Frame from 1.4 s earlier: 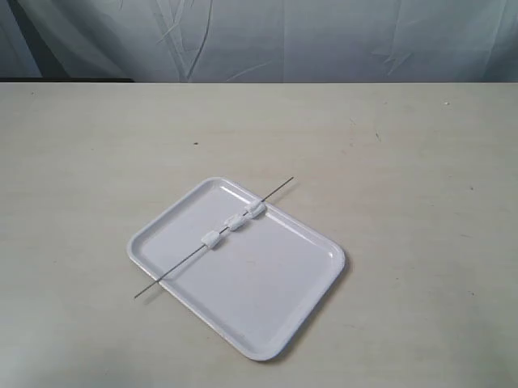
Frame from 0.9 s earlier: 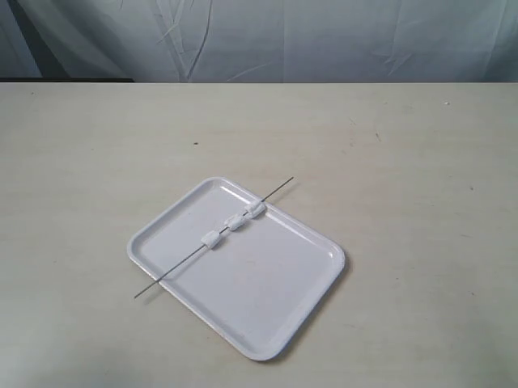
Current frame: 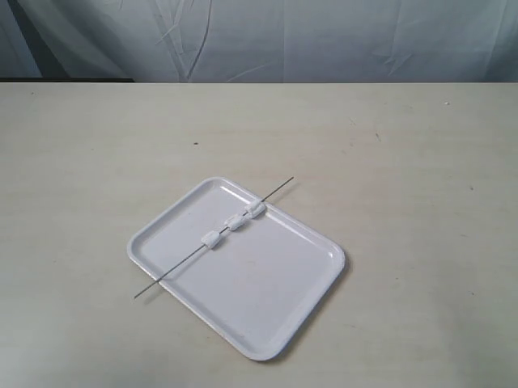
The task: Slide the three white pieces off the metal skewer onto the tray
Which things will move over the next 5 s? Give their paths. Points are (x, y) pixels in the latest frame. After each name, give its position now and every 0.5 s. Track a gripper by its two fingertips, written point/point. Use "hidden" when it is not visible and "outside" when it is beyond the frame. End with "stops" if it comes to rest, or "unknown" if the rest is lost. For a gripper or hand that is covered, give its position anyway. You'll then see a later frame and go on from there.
metal skewer: (214, 238) (214, 238) (214, 238) (214, 238) (214, 238) (214, 238) (214, 238) (214, 238) (214, 238) (215, 238) (216, 217)
white piece: (256, 209) (256, 209) (256, 209) (256, 209) (256, 209) (256, 209) (256, 209) (256, 209) (256, 209) (258, 211) (256, 183)
white piece: (235, 222) (235, 222) (235, 222) (235, 222) (235, 222) (235, 222) (235, 222) (235, 222) (235, 222) (237, 224) (238, 198)
white piece: (211, 239) (211, 239) (211, 239) (211, 239) (211, 239) (211, 239) (211, 239) (211, 239) (211, 239) (213, 240) (216, 217)
robot's left gripper: outside outside outside outside (124, 169)/(125, 169) (161, 257)/(171, 264) (155, 252)/(169, 264) (166, 266)/(180, 279) (169, 268)/(180, 279) (174, 272)/(175, 273) (183, 251)/(184, 251)
robot's right gripper: outside outside outside outside (407, 65)/(407, 65) (356, 153)/(356, 153) (347, 166)/(347, 166) (347, 166)/(347, 166) (347, 164)/(347, 164) (348, 160)/(348, 160) (335, 152)/(353, 160)

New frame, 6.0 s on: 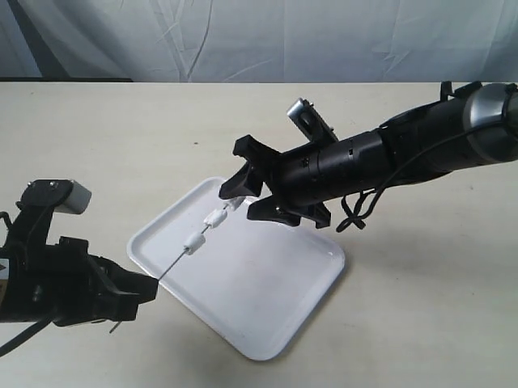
metal skewer: (185, 251) (185, 252) (186, 252) (184, 253) (180, 255) (176, 274) (170, 277) (168, 257) (177, 261) (181, 259) (174, 250)
white piece: (235, 201) (233, 200) (234, 200) (231, 200) (227, 200) (237, 170) (246, 183) (238, 249) stops
white piece: (215, 217) (215, 217) (217, 217) (214, 217) (210, 217) (196, 245) (186, 248) (184, 223) (195, 225) (198, 223) (186, 217)
white piece: (194, 242) (195, 242) (196, 242) (194, 244) (190, 246) (177, 276) (168, 280) (168, 257) (179, 258) (183, 255) (173, 251)
robot's left gripper: (157, 288)/(158, 288) (157, 289)/(159, 289) (160, 292)/(162, 293) (158, 289)/(159, 289) (156, 297)/(158, 297) (142, 352)/(143, 353) (138, 353)/(139, 354) (147, 318)/(148, 318) (150, 319)/(151, 319) (161, 319)/(162, 319) (156, 316)/(157, 316)
robot's right gripper: (219, 194)/(246, 215) (220, 191)/(237, 204) (220, 191)/(237, 204) (223, 197)/(228, 201) (225, 196)/(229, 199) (230, 169)/(235, 172) (243, 159)/(247, 161) (216, 245)/(238, 251) (178, 233)/(201, 240) (176, 228)/(193, 235) (180, 227)/(186, 230)

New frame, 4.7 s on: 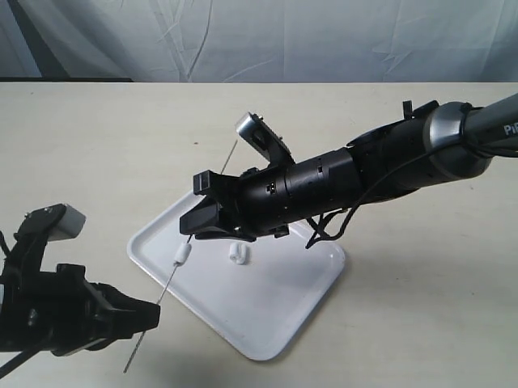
metal skewer: (180, 256) (169, 246) (165, 243) (161, 241) (161, 241) (161, 241) (160, 254) (157, 281) (153, 309) (154, 299) (160, 268)
white piece: (197, 221) (178, 215) (175, 212) (171, 208) (171, 207) (174, 205) (182, 198) (199, 183) (206, 164) (209, 194) (206, 238)
white piece: (182, 253) (168, 249) (164, 247) (160, 245) (159, 244) (159, 244) (159, 255) (155, 286) (148, 322) (150, 310) (158, 274)
robot's left gripper: (159, 317)/(161, 318) (152, 321)/(154, 321) (146, 329)/(147, 329) (145, 310)/(146, 310) (145, 310)/(146, 310) (145, 310)/(147, 310) (147, 311)/(148, 312) (135, 359)/(136, 359) outside (128, 379)/(129, 379) (139, 337)/(140, 337)
robot's right gripper: (177, 228)/(192, 235) (170, 219)/(175, 220) (165, 197)/(182, 204) (155, 204)/(175, 213) (159, 205)/(178, 213) (167, 208)/(173, 210) (170, 206)/(176, 208) (198, 178)/(203, 181) (201, 168)/(207, 171) (208, 193)/(213, 195) (195, 242)/(210, 243)

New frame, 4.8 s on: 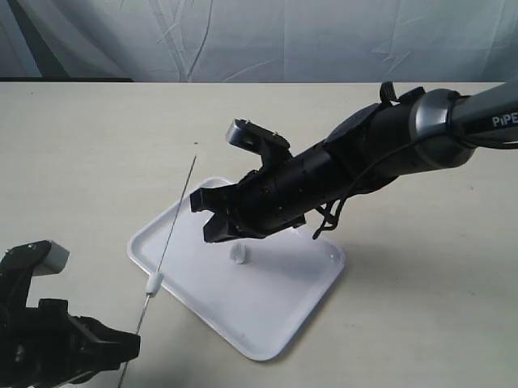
metal skewer: (155, 277) (166, 255) (172, 237) (172, 226) (168, 233) (163, 245) (158, 257) (152, 276) (145, 297) (144, 270) (159, 256)
white piece: (211, 233) (198, 247) (190, 255) stops
white piece: (154, 283) (164, 262) (170, 248) (167, 245) (166, 236) (165, 226) (164, 215) (164, 184) (165, 148) (210, 236) (227, 271)
robot's left gripper: (138, 347)/(139, 347) (146, 309)/(148, 309) (171, 298)/(172, 298) (165, 292)/(166, 292) (164, 293)/(166, 293) (164, 293)/(165, 293) (156, 334)/(157, 334) (141, 381)/(142, 381) outside (145, 382)/(146, 382) (157, 325)/(158, 325)
robot's right gripper: (203, 238)/(209, 239) (163, 255)/(187, 257) (146, 245)/(169, 249) (148, 242)/(165, 246) (151, 241)/(164, 244) (153, 240)/(165, 242) (151, 222)/(164, 225) (146, 170)/(159, 174) (148, 144)/(161, 147) (187, 225)/(205, 225) (189, 218)/(218, 212)

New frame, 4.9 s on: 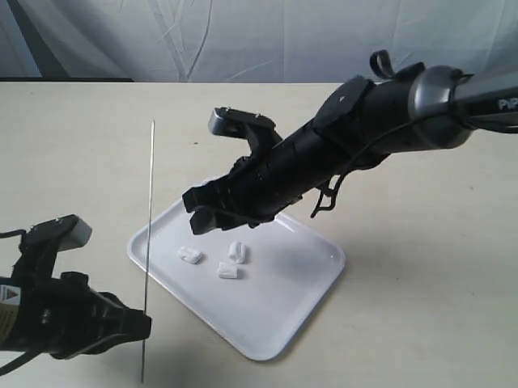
metal skewer: (148, 251) (202, 273) (205, 283) (208, 293) stops
robot's left gripper: (148, 329)/(149, 329) (195, 339)/(196, 339) (202, 328)/(221, 324) (145, 203)/(154, 213) outside/(29, 175) outside outside outside outside outside outside
robot's right gripper: (189, 233)/(217, 229) (201, 157)/(231, 144) (222, 115)/(254, 101) (346, 14)/outside outside (501, 288)/(515, 251) (476, 345)/(487, 297) outside outside outside outside

